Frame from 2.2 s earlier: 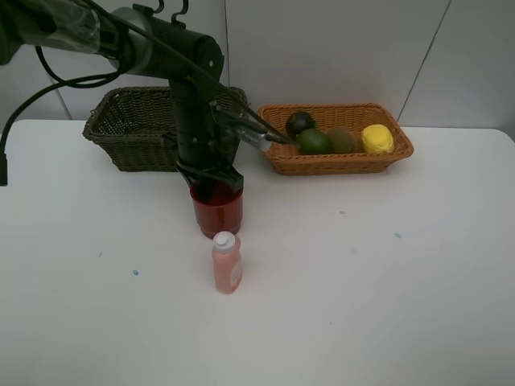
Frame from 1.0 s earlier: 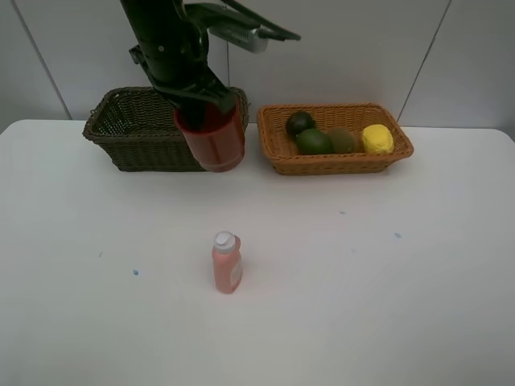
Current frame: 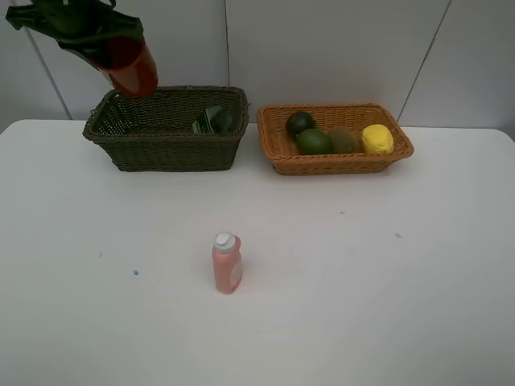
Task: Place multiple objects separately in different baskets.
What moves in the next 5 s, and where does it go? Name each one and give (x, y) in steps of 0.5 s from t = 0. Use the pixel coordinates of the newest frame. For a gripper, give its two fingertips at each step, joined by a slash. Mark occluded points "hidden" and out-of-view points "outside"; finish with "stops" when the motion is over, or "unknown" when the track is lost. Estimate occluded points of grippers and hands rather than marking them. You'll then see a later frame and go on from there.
red cup: (129, 67) (137, 111) (143, 117) (144, 120) (142, 119) stops
black robot gripper: (106, 68)/(131, 60) (119, 113)/(143, 105) (125, 121)/(147, 111) (114, 127)/(151, 117) (102, 126)/(150, 118) (92, 98)/(141, 94) (76, 40)/(134, 41) (89, 24)/(156, 32) (125, 84)/(194, 95) (159, 167)/(226, 175) (185, 222)/(249, 230)

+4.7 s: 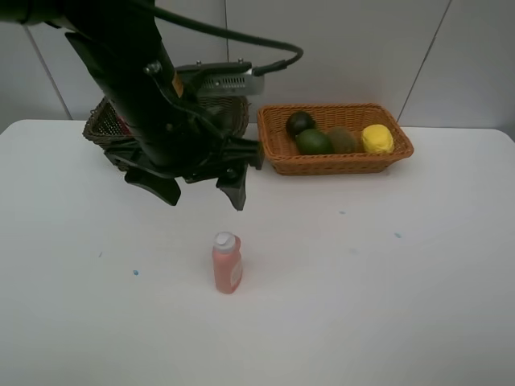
pink bottle with white cap: (227, 263) (227, 263) (227, 263) (227, 263) (227, 263) (226, 263) (224, 262) (225, 249) (211, 123) (162, 23) (152, 55)
black robot gripper: (174, 204)/(240, 210) (194, 235)/(257, 246) (193, 250)/(252, 263) (194, 258)/(251, 273) (197, 260)/(253, 275) (200, 260)/(248, 273) (208, 261)/(237, 270) (210, 249)/(237, 258) (196, 121)/(225, 131) (144, 17)/(175, 24) (138, 54)/(164, 58)

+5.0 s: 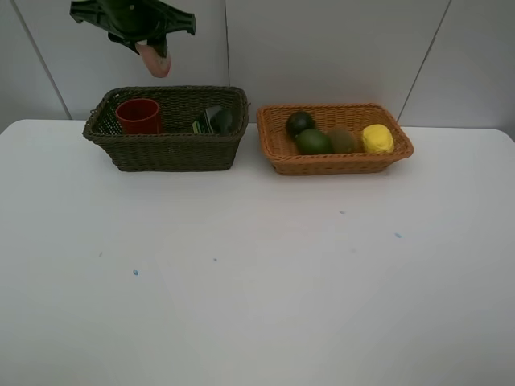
pink bottle with white cap: (152, 55) (171, 108) (173, 113) (174, 115) (175, 118) (168, 124) stops
black robot gripper: (138, 54)/(164, 58) (159, 106)/(181, 110) (161, 111)/(183, 114) (159, 111)/(187, 114) (154, 110)/(196, 114) (154, 111)/(196, 115) (152, 109)/(196, 113) outside outside outside outside

